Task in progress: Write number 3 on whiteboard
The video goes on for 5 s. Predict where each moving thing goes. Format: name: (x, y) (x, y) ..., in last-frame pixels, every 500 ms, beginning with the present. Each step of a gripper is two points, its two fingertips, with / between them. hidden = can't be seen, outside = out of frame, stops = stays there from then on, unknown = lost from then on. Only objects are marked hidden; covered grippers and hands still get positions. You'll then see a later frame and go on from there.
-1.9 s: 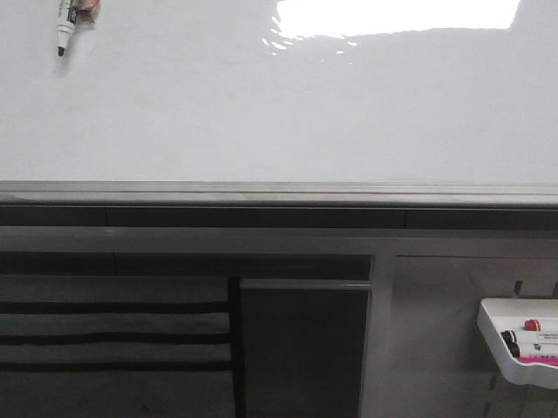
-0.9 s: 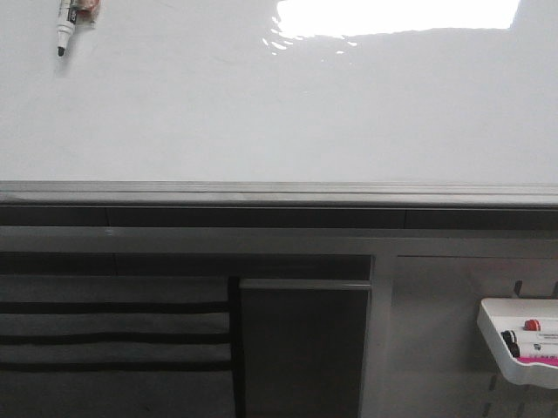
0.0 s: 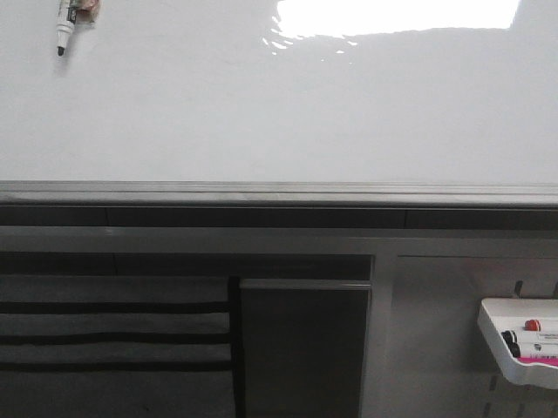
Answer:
black marker with taped red magnet: (73, 14) (73, 14) (73, 14) (73, 14) (73, 14) (73, 14) (73, 14) hidden (74, 5) (123, 6) (148, 5)
left gripper: outside outside outside outside outside (94, 26)/(30, 20) (91, 27)/(54, 24) outside (51, 44)/(35, 24) (102, 45)/(85, 24) (129, 44)/(112, 23)
right gripper: outside outside outside outside outside (471, 15)/(524, 18) (471, 15)/(524, 18) outside (455, 50)/(495, 63) outside outside

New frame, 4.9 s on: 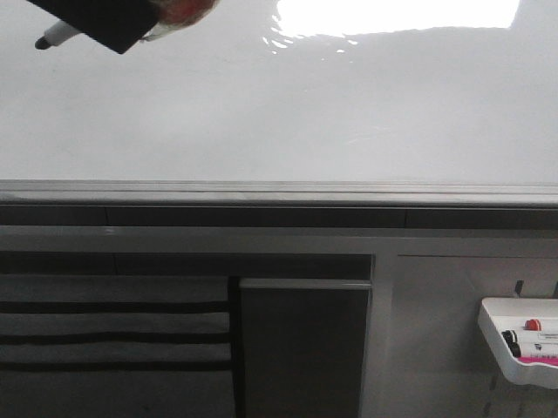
black marker with taped red magnet: (148, 5) (148, 5) hidden hidden (471, 24) (377, 18) (314, 50) (331, 87) (311, 89) (301, 83) (333, 58)
right gripper: outside outside outside outside (511, 9)/(535, 8) outside (323, 31)/(344, 35) (340, 66)/(362, 69) (320, 69)/(343, 70) (315, 63)/(340, 62) (363, 34)/(387, 30)

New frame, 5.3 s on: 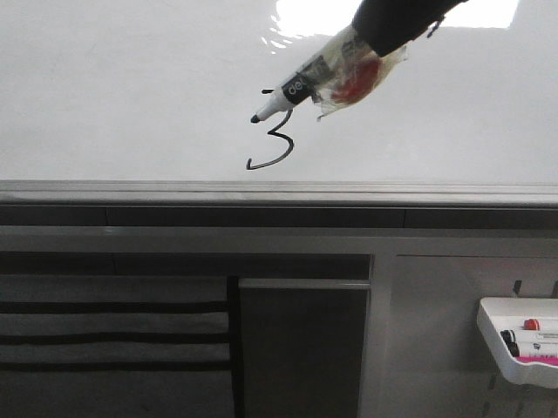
black marker with taped red magnet: (338, 70) (244, 42) (237, 31) (235, 26) (210, 25) (150, 30) (90, 34) (55, 38) (56, 43) stops
left gripper: outside (84, 57)/(74, 2) (199, 96)/(196, 13) (202, 80)/(191, 24) (184, 70)/(171, 30) (134, 68)/(128, 30) (85, 66)/(86, 29) (57, 68)/(63, 32) (59, 75)/(67, 42) (26, 41)/(8, 8) outside
right gripper: (371, 46)/(398, 40) (292, 22)/(316, 9) (292, 10)/(310, 0) (290, 6)/(307, 0) (289, 3)/(305, 0) outside outside outside outside outside outside

